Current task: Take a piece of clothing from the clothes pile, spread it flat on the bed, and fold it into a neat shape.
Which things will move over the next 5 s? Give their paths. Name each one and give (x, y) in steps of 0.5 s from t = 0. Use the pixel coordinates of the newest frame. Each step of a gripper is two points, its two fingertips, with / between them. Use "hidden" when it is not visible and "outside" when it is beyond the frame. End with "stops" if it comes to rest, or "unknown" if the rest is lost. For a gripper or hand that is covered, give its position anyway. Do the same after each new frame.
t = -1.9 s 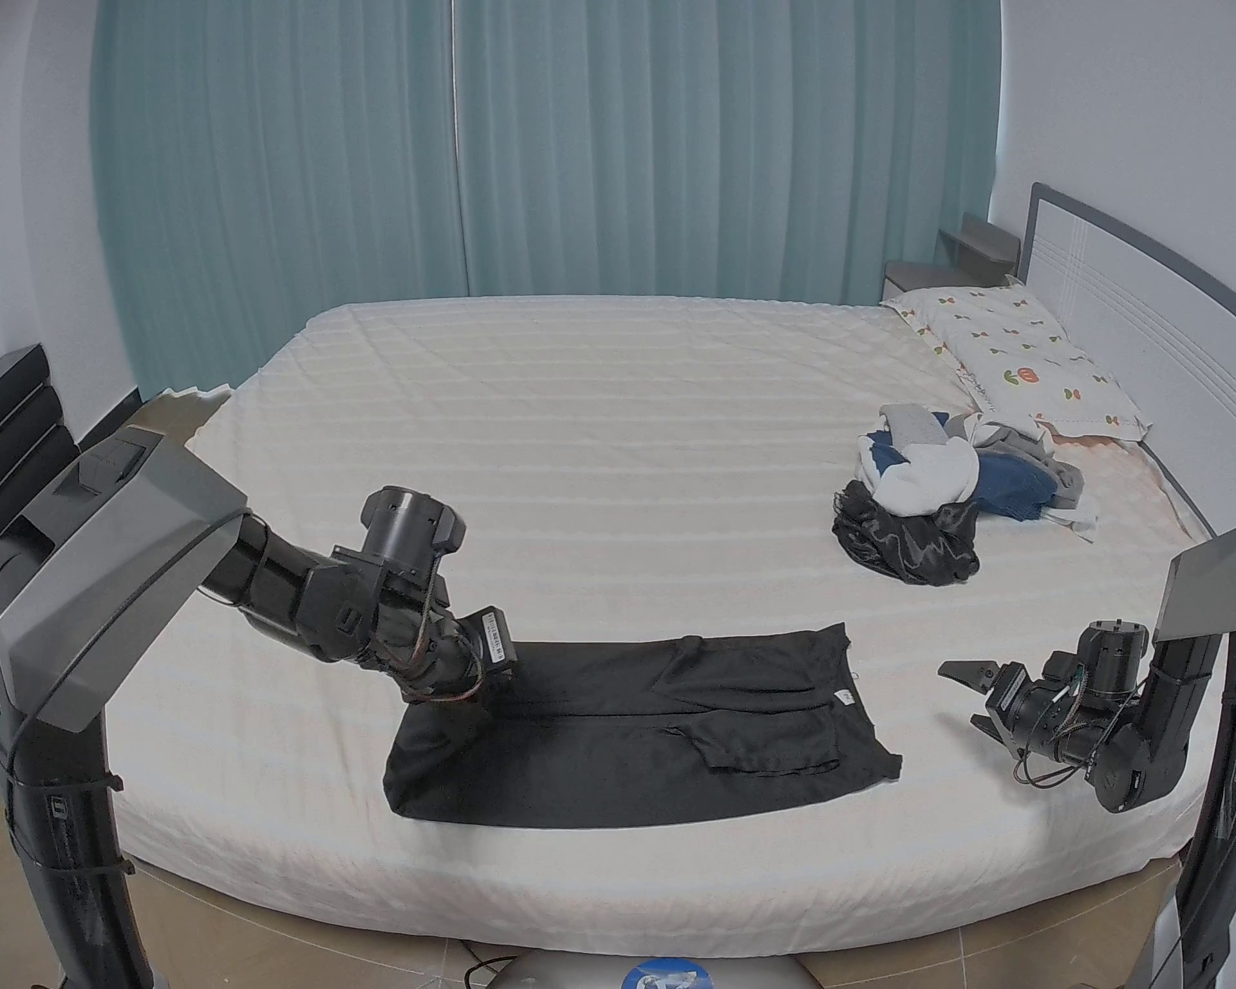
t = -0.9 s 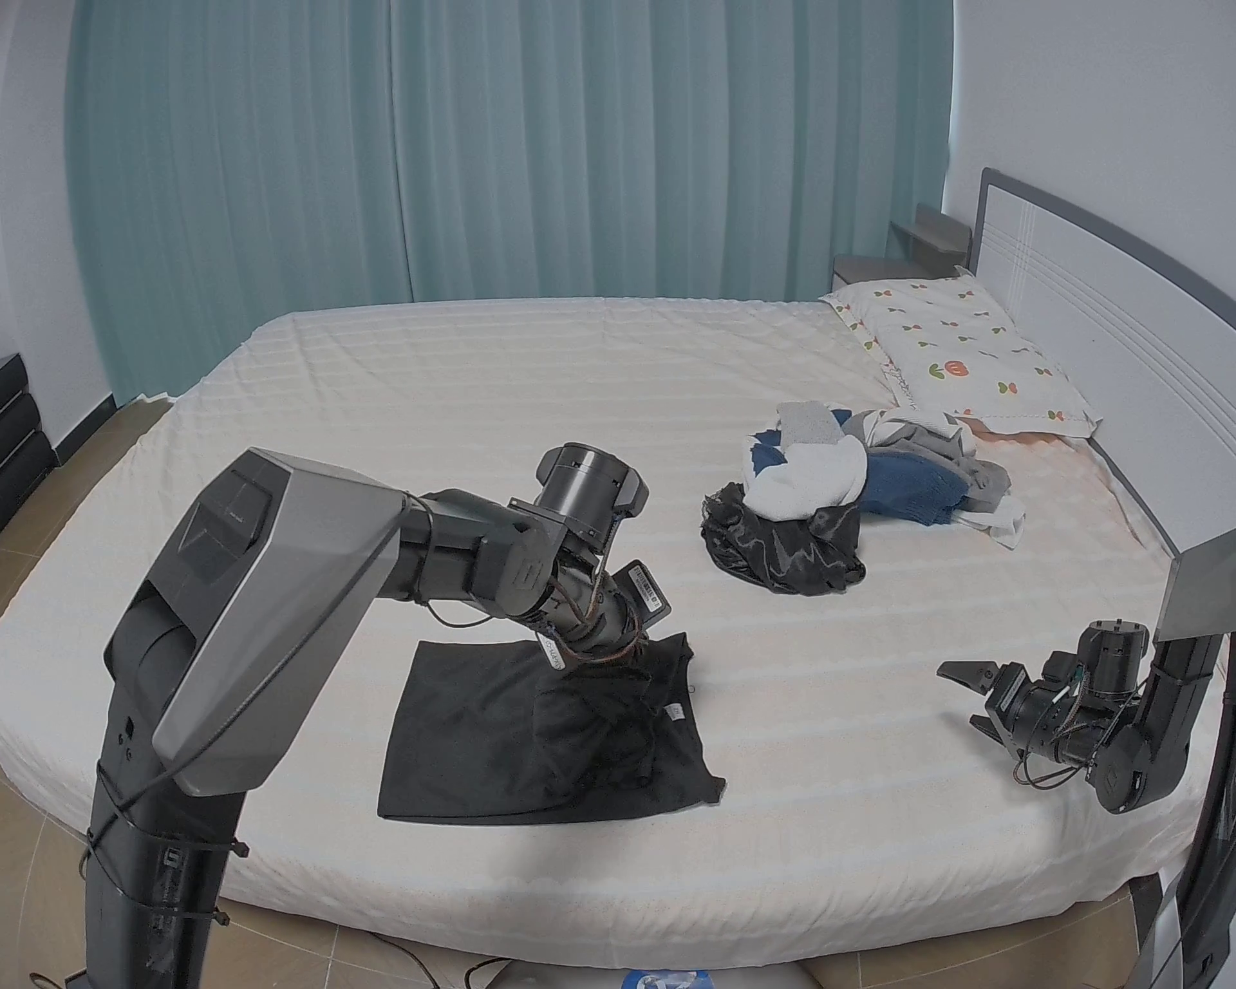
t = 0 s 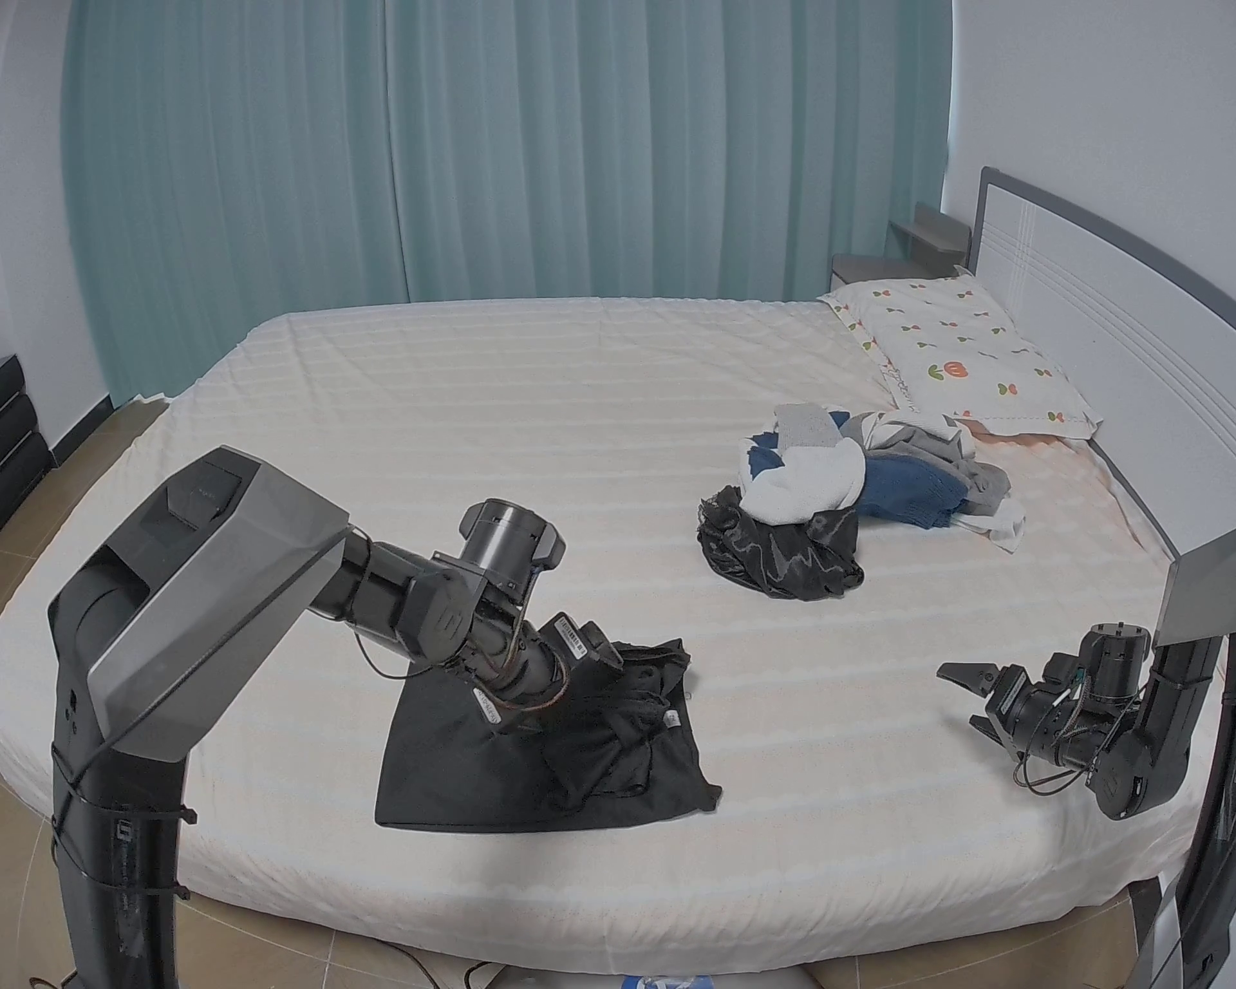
black shirt: (545, 738) (547, 717) (554, 717) (636, 719) (709, 722) (718, 729) (722, 729) (727, 727) (730, 728) (735, 748) (736, 761)
robot's left gripper: (541, 723)/(615, 663) (492, 717)/(549, 644) (453, 696)/(501, 618) (434, 684)/(476, 606) stops
robot's right gripper: (946, 664)/(976, 712) (944, 664)/(975, 712) (885, 651)/(929, 693) (779, 652)/(852, 677) (724, 663)/(812, 660) (720, 685)/(804, 670) (798, 698)/(804, 697) (866, 723)/(871, 722) (854, 744)/(916, 741) (882, 678)/(950, 696) (832, 637)/(892, 667)

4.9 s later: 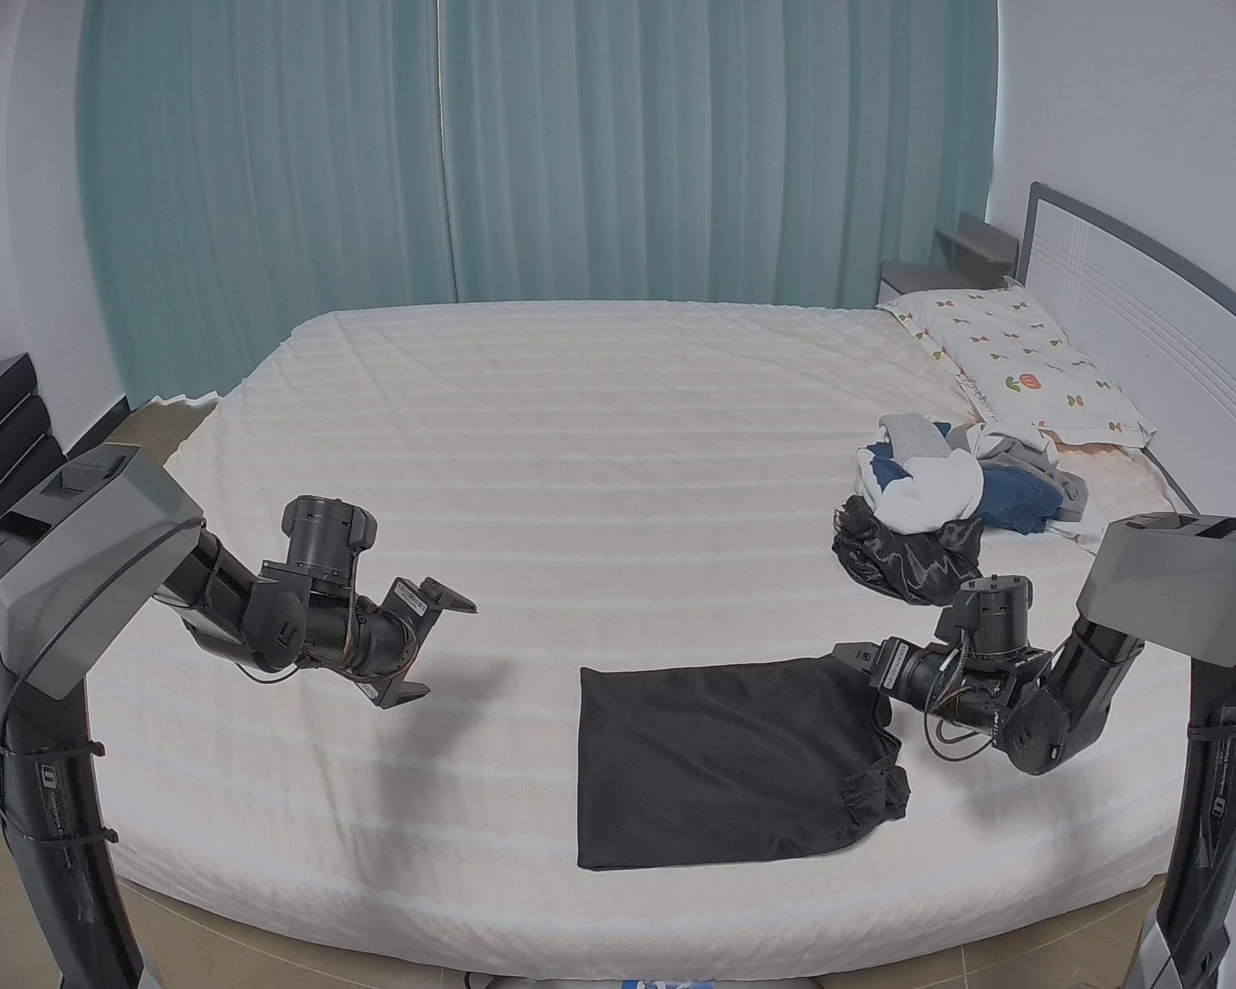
black shirt: (736, 761) (736, 761) (736, 759) (734, 749) (733, 740) (732, 733) stops
robot's right gripper: (841, 642)/(903, 669) (855, 645)/(860, 647) (871, 630)/(874, 632) (854, 598)/(904, 637) (866, 693)/(914, 723) (850, 734)/(901, 752) (841, 740)/(879, 751) (900, 759)/(903, 759) (885, 747)/(940, 750) (864, 729)/(930, 732) (899, 748)/(963, 749)

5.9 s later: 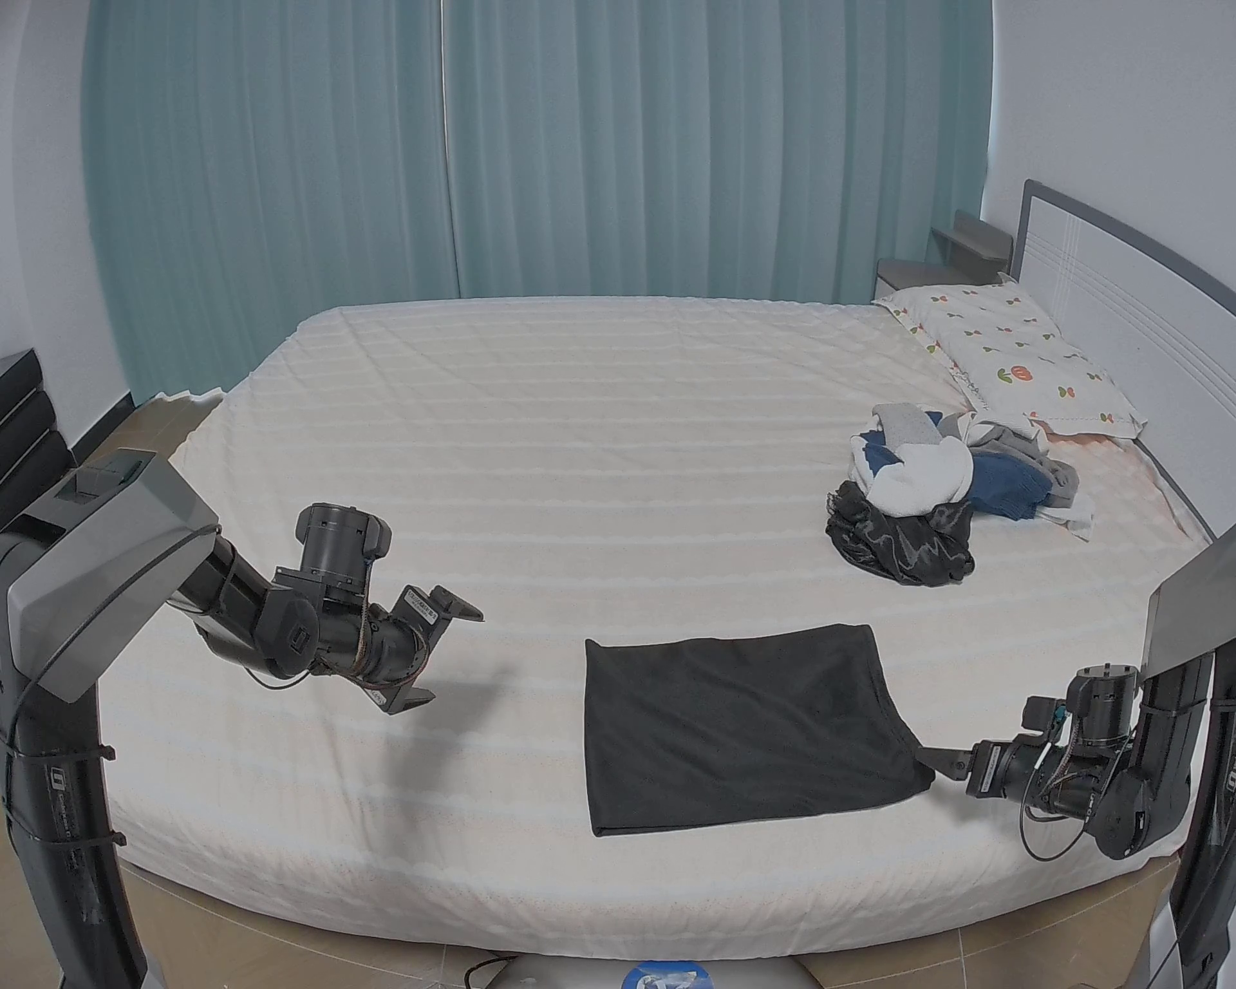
black shirt: (745, 730) (708, 731) (670, 732) (663, 738) (657, 744) stops
robot's left gripper: (435, 692)/(480, 617) (437, 693)/(484, 618) (440, 687)/(490, 615) (459, 678)/(525, 627) (485, 672)/(519, 646) (489, 664)/(493, 661) (479, 667)/(483, 664) stops
robot's right gripper: (923, 746)/(981, 748) (911, 718)/(962, 733) (907, 713)/(956, 732) (893, 706)/(939, 732) (886, 708)/(932, 734) (884, 710)/(930, 736) (876, 685)/(921, 712) (795, 622)/(845, 652) (750, 621)/(790, 643) (782, 618)/(785, 620) (784, 617)/(797, 626)

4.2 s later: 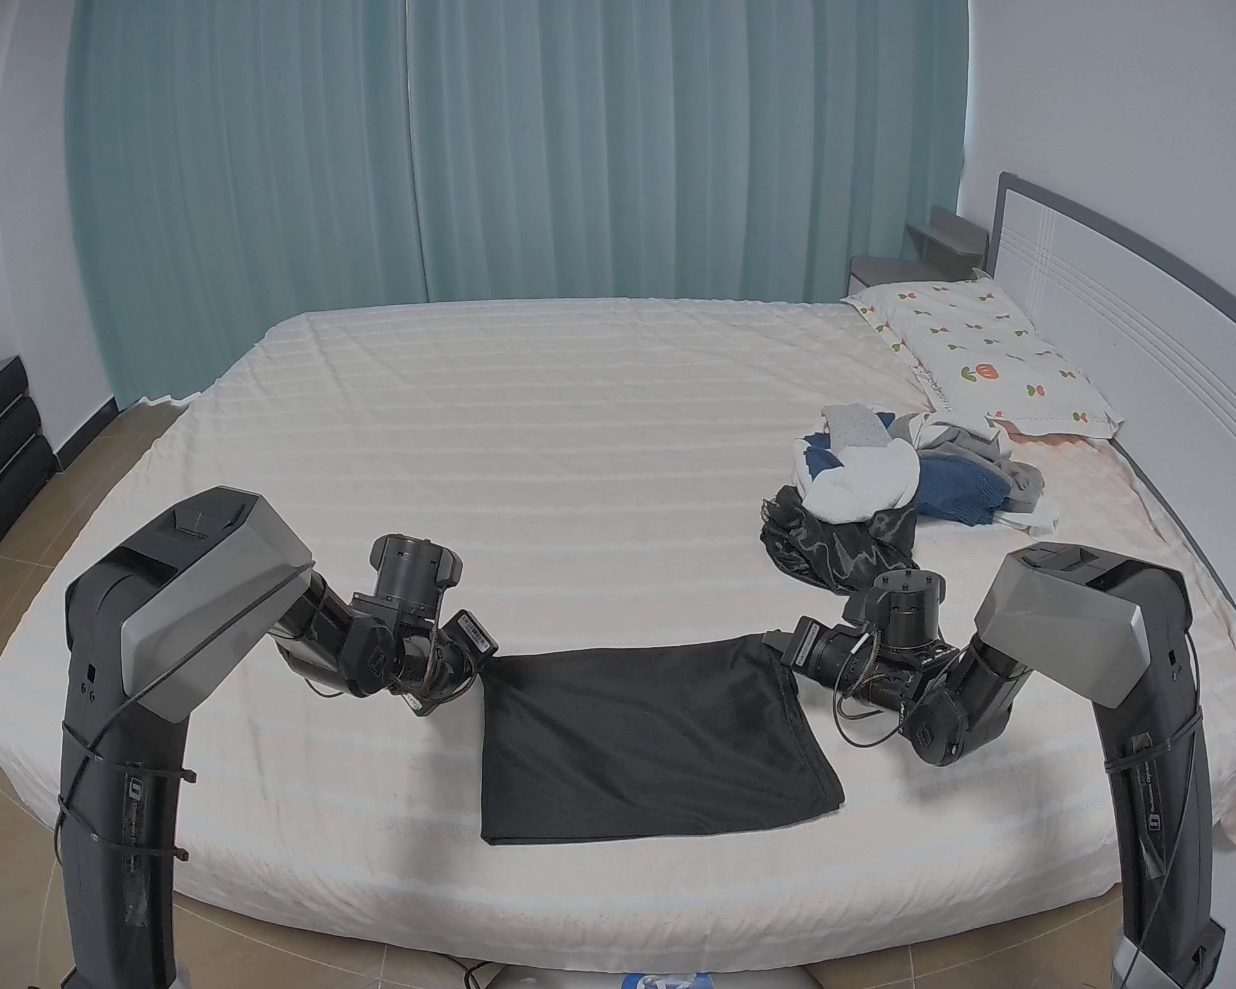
black shirt: (651, 742) (651, 738) (651, 740) (651, 740) (652, 740) (654, 742) (655, 742) (655, 726) (653, 715) (622, 722) (622, 722)
robot's left gripper: (474, 667)/(477, 664) (474, 666)/(477, 663) (474, 665)/(478, 661) (448, 684)/(504, 626) (447, 674)/(500, 613) (447, 674)/(500, 613) (447, 677)/(500, 616) (450, 680)/(504, 619) (465, 679)/(521, 618) (462, 702)/(531, 663) (450, 712)/(520, 681)
robot's right gripper: (771, 627)/(777, 630) (787, 616)/(790, 618) (768, 603)/(814, 634) (793, 639)/(846, 673) (799, 741)/(845, 755) (838, 783)/(841, 783) (823, 721)/(876, 745) (865, 632)/(899, 683) (860, 637)/(894, 687) (857, 640)/(891, 689) (834, 643)/(871, 689)

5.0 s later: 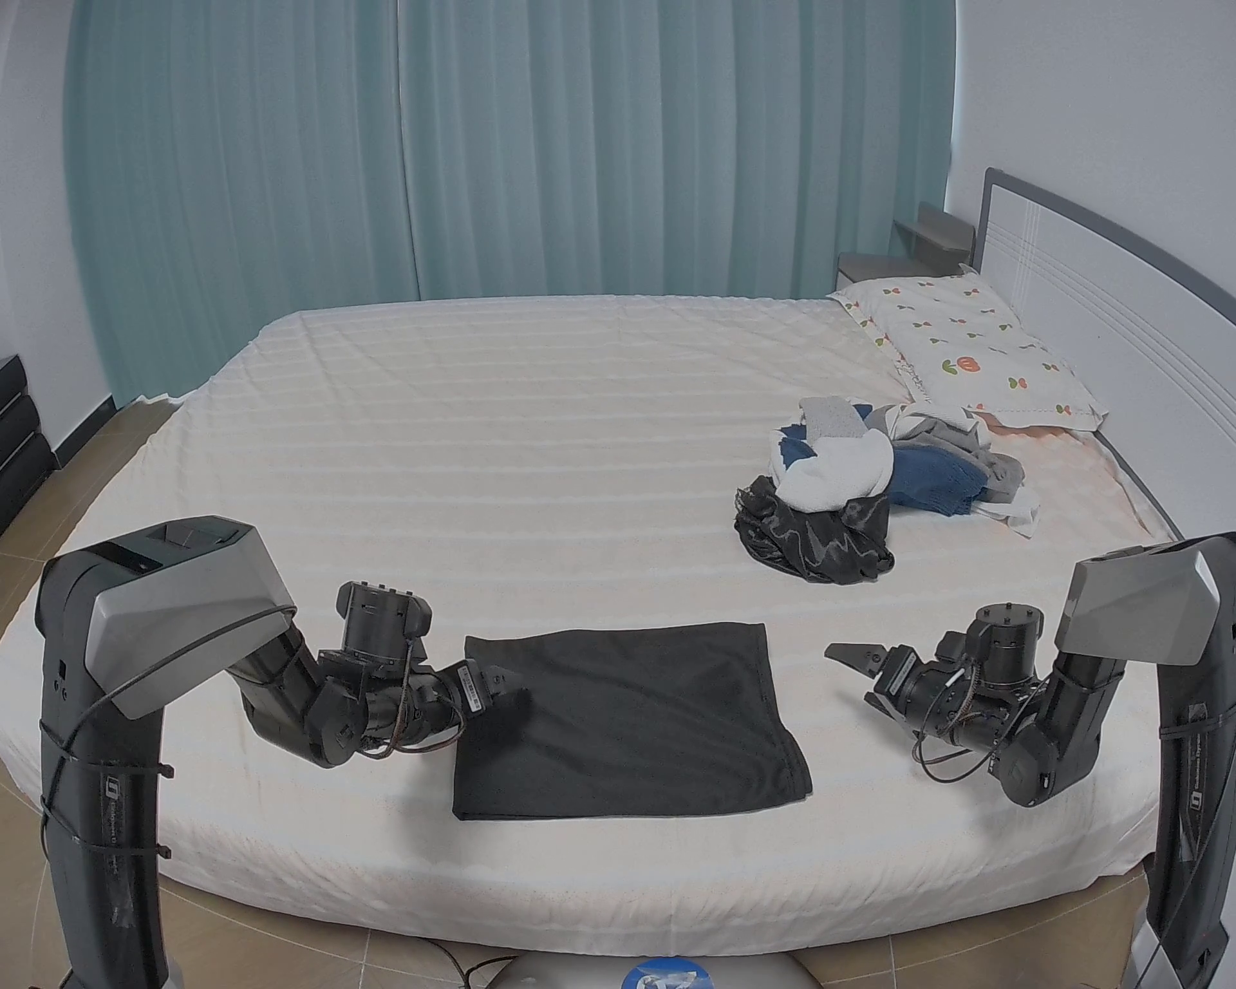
black shirt: (622, 722) (622, 722) (622, 722) (622, 722) (622, 724) (662, 724) (686, 725) (695, 726) (693, 724) (672, 740) (672, 740)
robot's left gripper: (450, 712)/(520, 681) (433, 671)/(487, 618) (432, 666)/(483, 609) (433, 666)/(484, 609) (433, 667)/(484, 610) (442, 687)/(497, 630) (445, 687)/(500, 631) (445, 687)/(500, 630) (448, 688)/(503, 632) (447, 686)/(502, 629) (492, 666)/(547, 607)
robot's right gripper: (834, 643)/(871, 689) (749, 695)/(800, 714) (713, 697)/(765, 705) (662, 695)/(716, 701) (697, 701)/(701, 701) (753, 689)/(757, 691) (774, 688)/(779, 689) (784, 689)/(788, 690) (780, 687)/(785, 689) (780, 664)/(832, 688) (782, 658)/(829, 698)

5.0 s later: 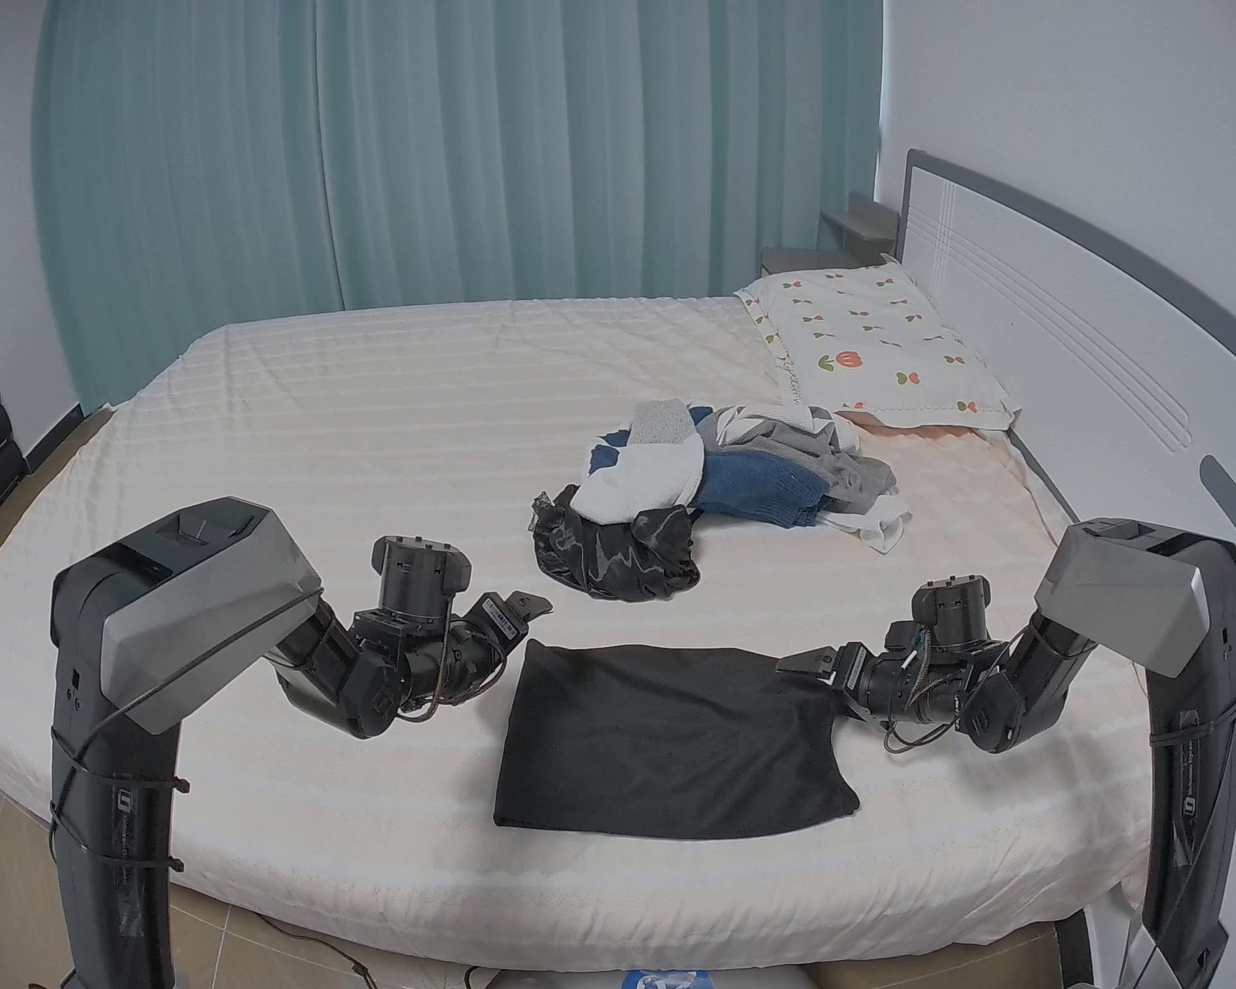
black shirt: (672, 740) (672, 740) (674, 738) (673, 738) (673, 738) (672, 737) (674, 736) (674, 736) (674, 736) (671, 705) (670, 693)
robot's left gripper: (492, 666)/(547, 607) (501, 674)/(560, 620) (504, 678)/(563, 627) (513, 670)/(560, 629) (523, 650)/(526, 647) (522, 652)/(526, 649) (520, 654)/(523, 651) (503, 668)/(540, 637) (484, 693)/(544, 641) stops
robot's right gripper: (782, 658)/(829, 698) (800, 663)/(806, 668) (811, 640)/(814, 643) (807, 645)/(818, 655) (793, 624)/(836, 664) (791, 629)/(810, 646) (815, 616)/(818, 619) (805, 612)/(831, 635) (823, 643)/(866, 675) (826, 687)/(868, 707) (807, 711)/(839, 720)

